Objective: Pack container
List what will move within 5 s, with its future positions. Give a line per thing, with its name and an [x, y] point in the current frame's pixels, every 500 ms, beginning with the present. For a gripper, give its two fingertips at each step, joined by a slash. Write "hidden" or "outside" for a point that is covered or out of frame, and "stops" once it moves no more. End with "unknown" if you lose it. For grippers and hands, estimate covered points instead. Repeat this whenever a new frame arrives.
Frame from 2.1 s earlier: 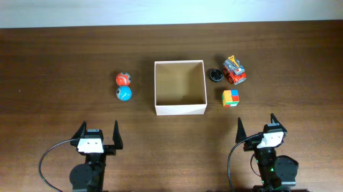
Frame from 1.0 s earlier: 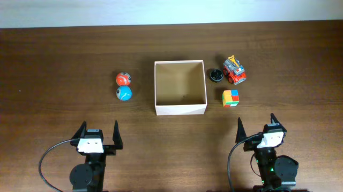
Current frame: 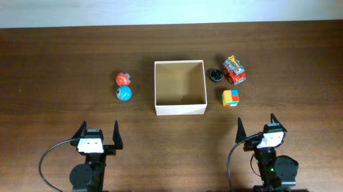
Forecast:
robot's right gripper: [240, 119]/[268, 115] [237, 119]/[265, 114] [233, 121]/[261, 112] [244, 105]/[274, 100] [244, 98]/[272, 96] [238, 89]/[264, 87] [225, 98]/[249, 96] [223, 96]/[247, 94] [222, 95]/[246, 94] [220, 100]/[243, 98] [225, 98]/[237, 98]

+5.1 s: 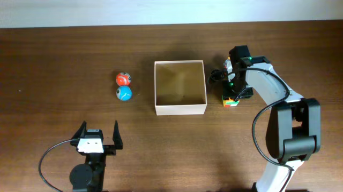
multicoloured puzzle cube: [230, 98] [219, 86] [207, 74] [201, 74] [197, 77] [194, 79] stops
robot's right gripper: [225, 98]/[236, 98] [228, 97]/[239, 96] [209, 70]/[221, 70] [182, 75]/[195, 74] [179, 83]/[195, 81] [214, 50]/[242, 48] [266, 53]/[295, 55] [248, 64]/[272, 59] [231, 69]/[251, 60] [228, 75]/[247, 66] [233, 72]/[242, 68]

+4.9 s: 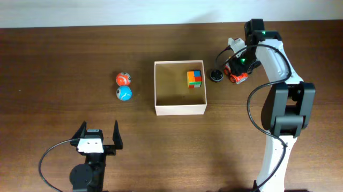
red and grey toy truck: [235, 70] [234, 69] [234, 69] [234, 69] [234, 70] [234, 71] [230, 70] [201, 65] [182, 83] [170, 96] [170, 96]
robot's right gripper: [233, 72]/[242, 68] [231, 63]/[240, 59] [227, 51]/[240, 45] [233, 60]/[246, 54] [226, 71]/[239, 64] [231, 70]/[237, 67] [230, 65]/[236, 62] [192, 63]/[199, 60] [179, 77]/[190, 75] [183, 70]/[203, 67] [214, 51]/[238, 52]

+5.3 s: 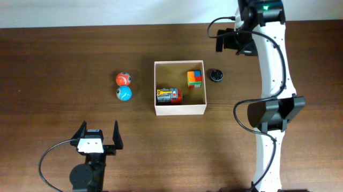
small black round disc: [216, 75] [216, 75] [216, 75] [216, 75] [216, 75] [217, 75] [220, 78] [209, 65] [179, 83] stops
robot's right gripper: [217, 50]/[242, 54] [214, 61]/[236, 69] [208, 67]/[228, 78] [209, 66]/[228, 77] [210, 70]/[228, 82] [212, 74]/[225, 83] [214, 77]/[223, 82] [213, 56]/[223, 60] [176, 68]/[191, 68] [184, 60]/[209, 61] [225, 41]/[262, 38]

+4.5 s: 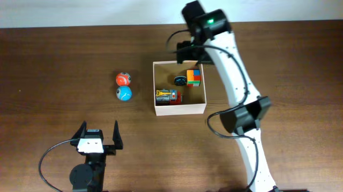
robot's left gripper: [86, 122]/[115, 122] [86, 122]/[115, 122] [86, 122]/[115, 122] [86, 122]/[115, 122] [86, 122]/[115, 122] [86, 122]/[115, 122] [86, 122]/[115, 122] [83, 116]/[114, 117] [76, 84]/[113, 93] [91, 54]/[120, 59] [100, 79]/[125, 74]
robot's right gripper: [184, 60]/[209, 61] [225, 41]/[262, 38] [250, 104]/[287, 105] [263, 115]/[298, 120] [271, 115]/[304, 121] [267, 112]/[299, 117] [262, 111]/[291, 116] stops

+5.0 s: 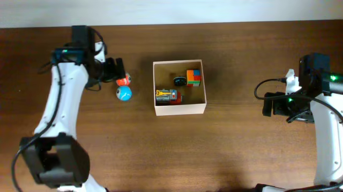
blue ball: [124, 93] [124, 93] [124, 93] [124, 90] [123, 86] [123, 82] [156, 70] [168, 73] [164, 84] [163, 79] [163, 77]
red-orange ball: [123, 79] hidden hidden hidden hidden hidden hidden hidden [131, 85] [125, 85] [127, 85]
robot's left gripper: [100, 79]/[125, 74] [110, 90]/[134, 86] [108, 94]/[133, 91] [115, 97]/[138, 94] [120, 96]/[134, 95] [118, 82]/[130, 82] [148, 61]/[161, 63] [152, 60]/[178, 66] [103, 61]/[131, 62] [103, 69]/[128, 69] [113, 80]/[137, 79]

